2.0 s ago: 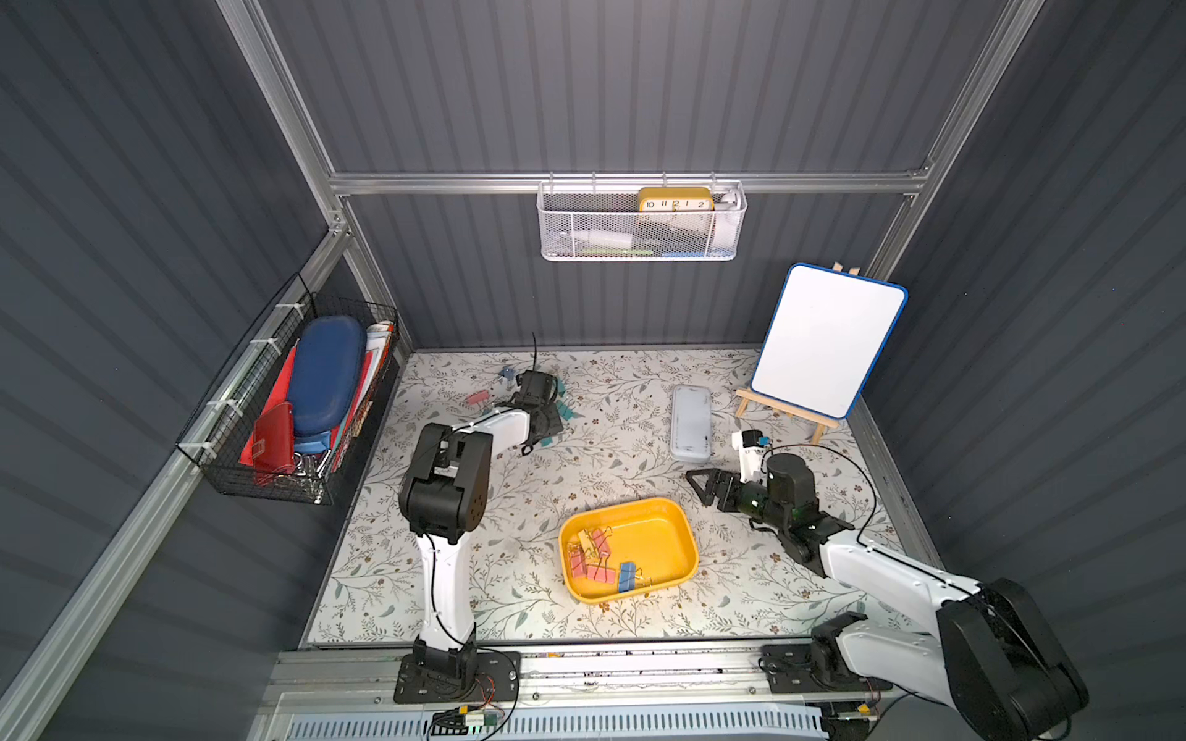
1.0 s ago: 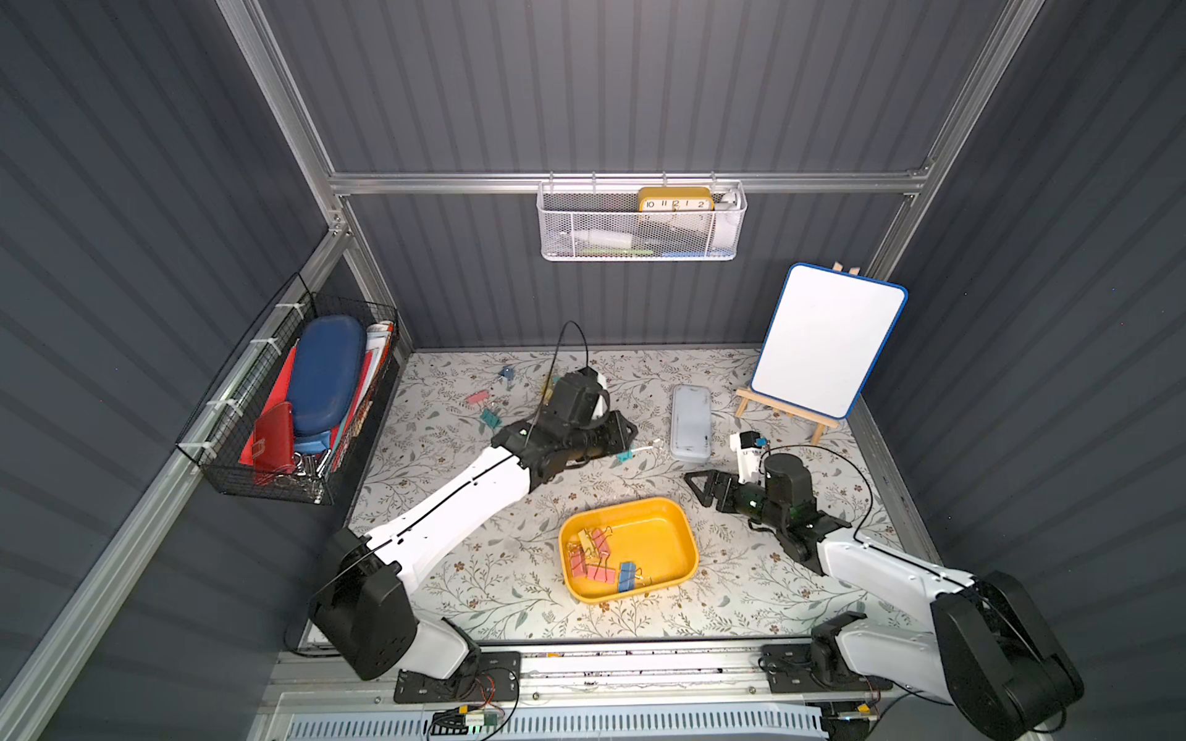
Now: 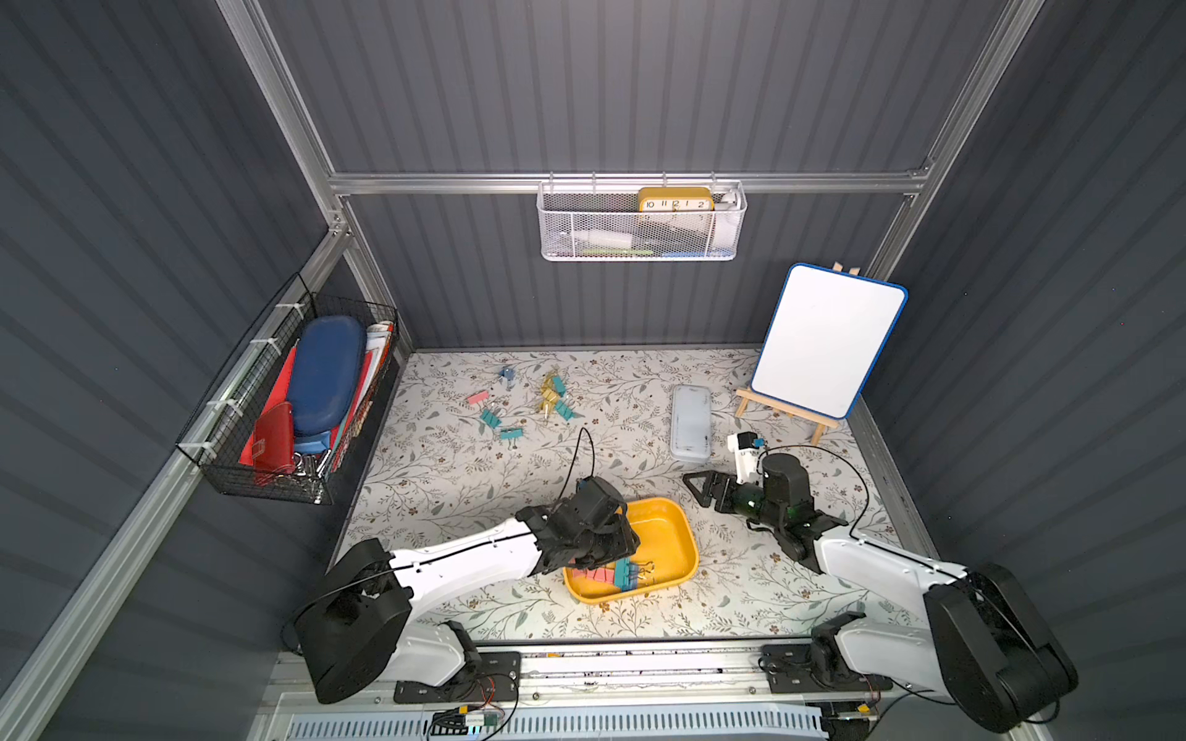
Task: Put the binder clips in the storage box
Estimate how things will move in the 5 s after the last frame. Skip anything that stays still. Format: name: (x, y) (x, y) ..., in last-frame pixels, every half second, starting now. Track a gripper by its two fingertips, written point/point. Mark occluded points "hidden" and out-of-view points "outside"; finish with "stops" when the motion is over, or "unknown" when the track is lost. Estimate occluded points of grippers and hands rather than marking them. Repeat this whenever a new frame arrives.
teal binder clip: (512, 433) (512, 433) (512, 433) (512, 433) (512, 433) (506, 435) (532, 435) (615, 478) (621, 561) stops
robot's left gripper: (616, 545)/(637, 538) (514, 402)/(535, 390) (435, 439)/(462, 411) (451, 448)/(476, 421) (450, 457)/(471, 427) (449, 457)/(469, 427) (471, 440)/(497, 415) (480, 426)/(509, 406) (485, 423)/(517, 403) (479, 396)/(510, 377) (491, 410)/(513, 399)
robot's right gripper: (685, 478)/(708, 479) (667, 478)/(686, 476) (573, 443)/(591, 453) (523, 436)/(539, 451) (509, 424)/(522, 442) (506, 429)/(508, 432) (535, 435)/(535, 435) (625, 479)/(625, 479) (625, 554)/(632, 552) (660, 486)/(684, 482) (654, 479)/(676, 476)

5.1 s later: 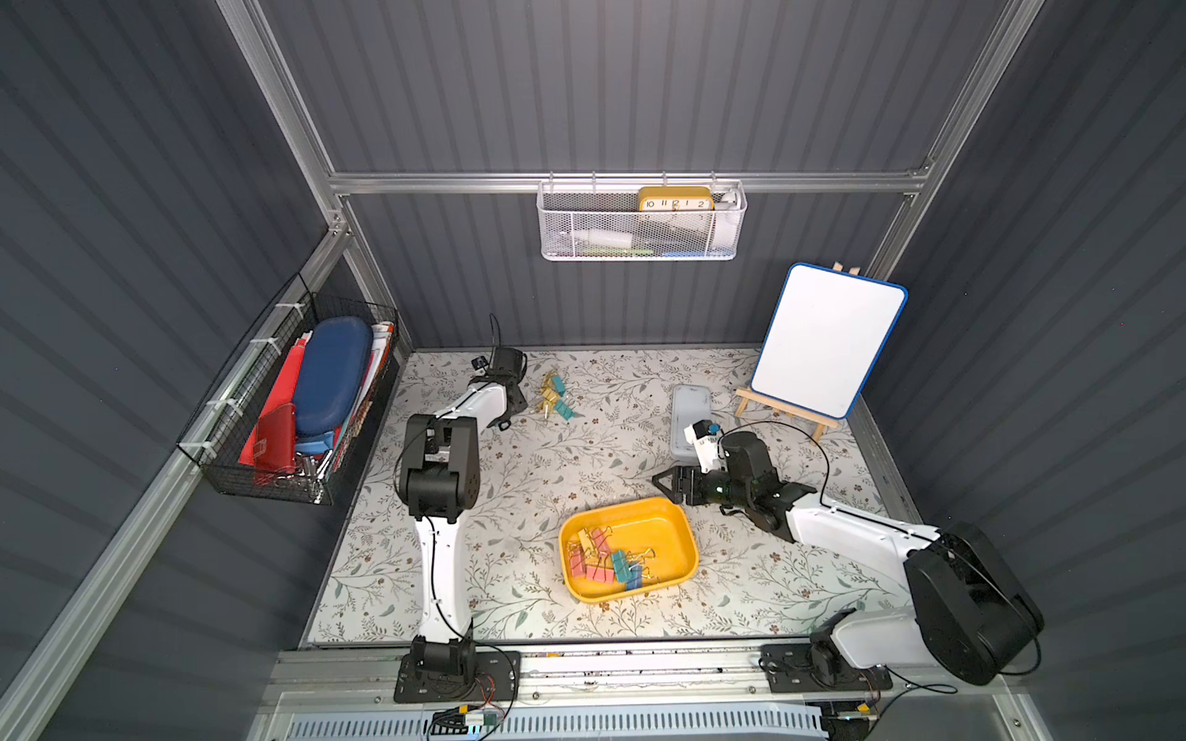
teal binder clip: hidden hidden hidden hidden (650, 474) (641, 498) (632, 521) (628, 537) stops
robot's left gripper: (489, 413)/(509, 404) (480, 417)/(499, 409) (486, 403)/(486, 403) (581, 389)/(582, 389) (651, 480)/(651, 480) (630, 514)/(630, 514) (606, 518)/(619, 515) (509, 400)/(542, 386) (458, 392)/(490, 379) (466, 394)/(484, 387) (473, 397)/(481, 394)

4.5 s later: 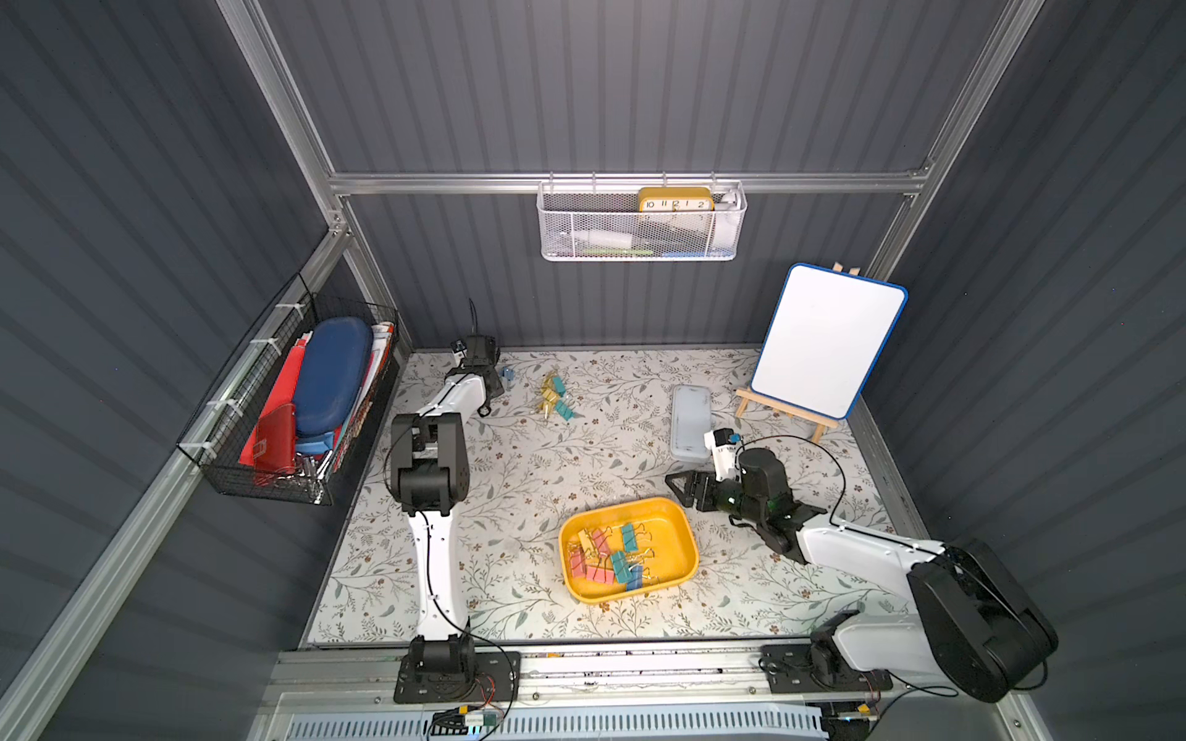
pink binder clip: hidden hidden hidden hidden hidden hidden hidden (674, 499) hidden (609, 552) (608, 551)
robot's left gripper: (466, 394)/(484, 387) (473, 397)/(481, 394) (465, 401)/(482, 393) (469, 399)/(480, 390) (471, 400)/(472, 399) (485, 397)/(485, 397) (585, 373)/(585, 373) (682, 480)/(682, 480) (638, 529)/(638, 529) (610, 522)/(619, 523) (556, 384)/(569, 379)
robot's right gripper: (668, 479)/(689, 477) (666, 480)/(688, 479) (666, 480)/(687, 479) (666, 480)/(687, 479) (667, 479)/(688, 478) (667, 478)/(689, 477) (670, 478)/(692, 476) (698, 469)/(725, 470) stops

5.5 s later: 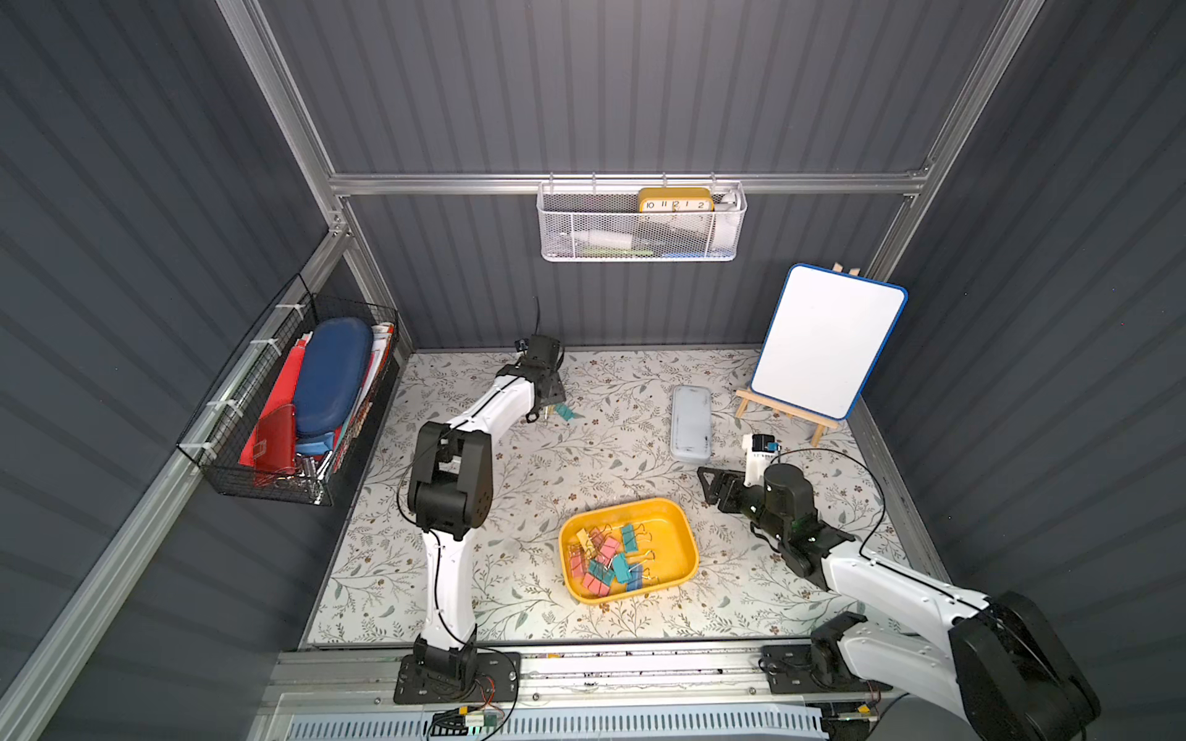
yellow binder clip: hidden hidden hidden hidden (563, 439) (563, 439) (563, 439) (560, 433) (597, 417) (621, 442) (631, 497)
robot's left gripper: (522, 397)/(551, 390) (533, 399)/(552, 397) (540, 400)/(550, 399) (543, 403)/(549, 403) (555, 384)/(555, 384) (562, 426)/(577, 425) (551, 427)/(568, 425) (554, 422)/(558, 421) (562, 413)/(562, 413) (676, 465)/(676, 465) (641, 515)/(641, 515)

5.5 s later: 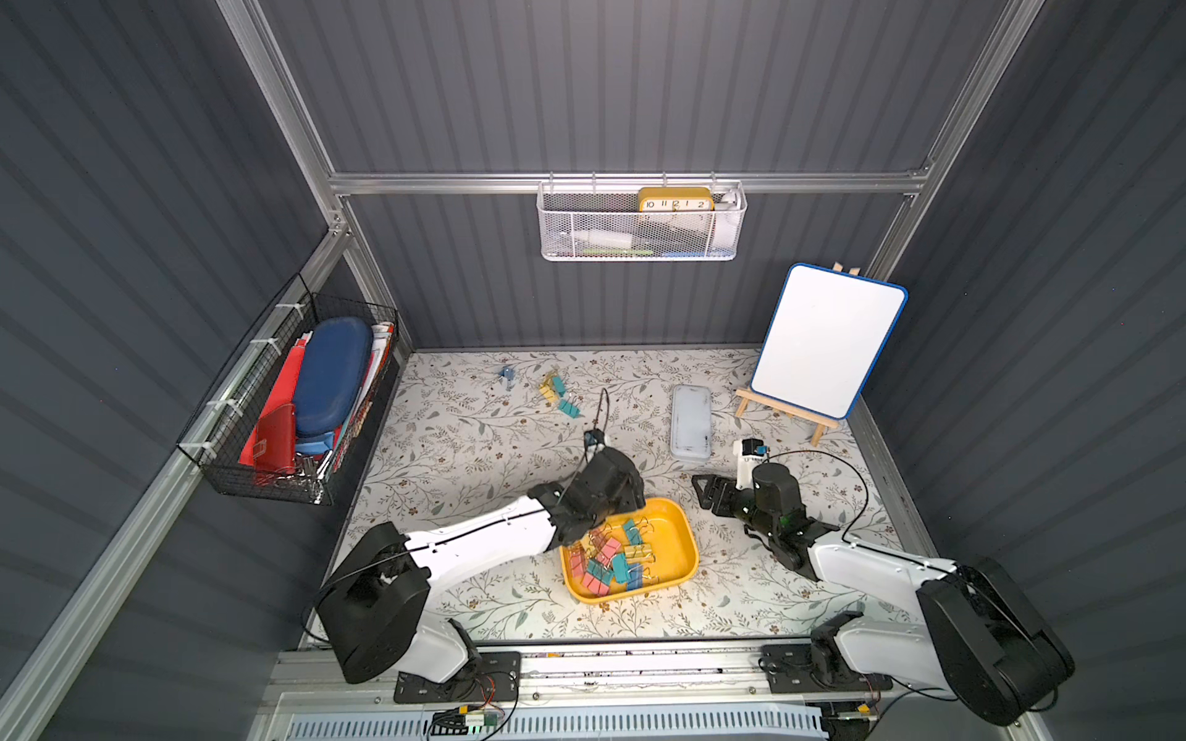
teal binder clip: (569, 408) (569, 408) (569, 408) hidden hidden hidden (626, 402) (636, 452) (638, 518) (627, 528) (625, 530)
robot's left gripper: (609, 484)/(640, 479) (538, 395)/(571, 383) (535, 386)/(566, 378) (554, 394)/(586, 392) (559, 400)/(567, 400) (566, 391)/(566, 391) (587, 372)/(587, 372) (635, 431)/(635, 431) (635, 499)/(635, 499) (617, 499)/(634, 498) (569, 375)/(585, 372)

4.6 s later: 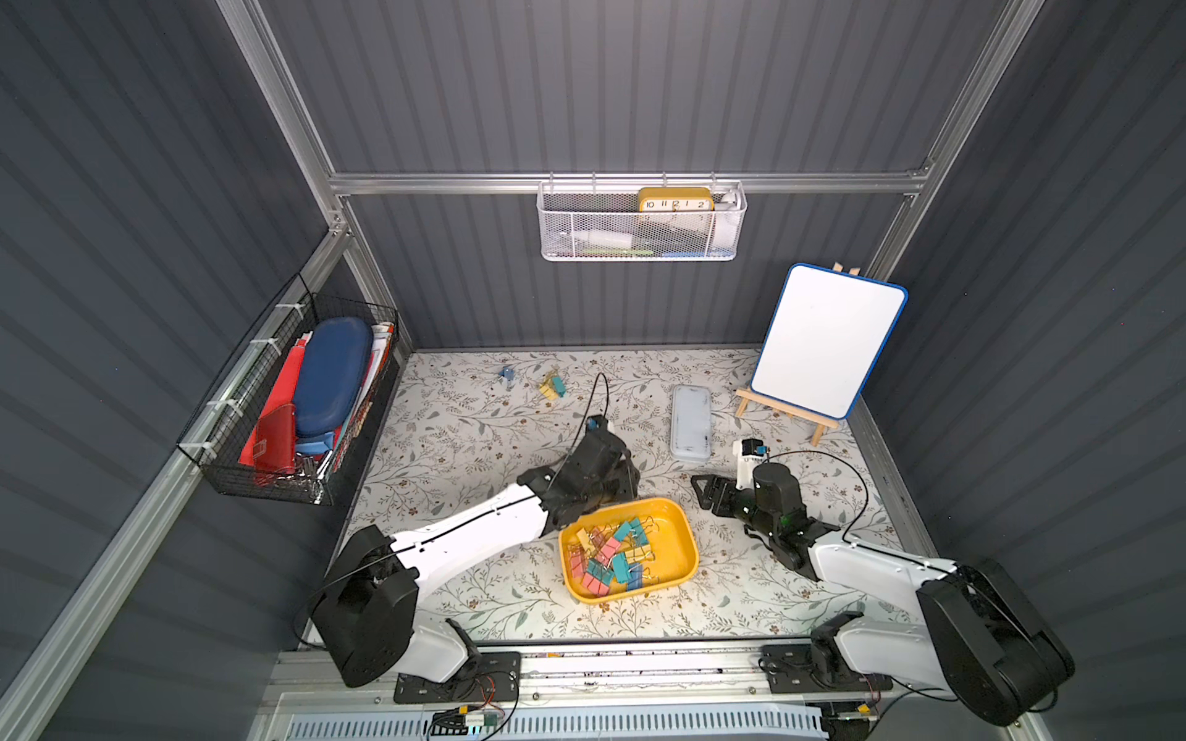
yellow binder clip: (549, 393) hidden (549, 393) (549, 393) (553, 390) (593, 408) (671, 463) (674, 545) stops
robot's left gripper: (617, 472)/(635, 470) (566, 370)/(579, 368) (517, 382)/(536, 376) (535, 386)/(551, 382) (543, 385)/(551, 383) (588, 357)/(597, 357) (665, 449)/(675, 451) (668, 523)/(678, 526) (658, 505)/(678, 508) (597, 369)/(615, 367) (560, 384)/(577, 382)

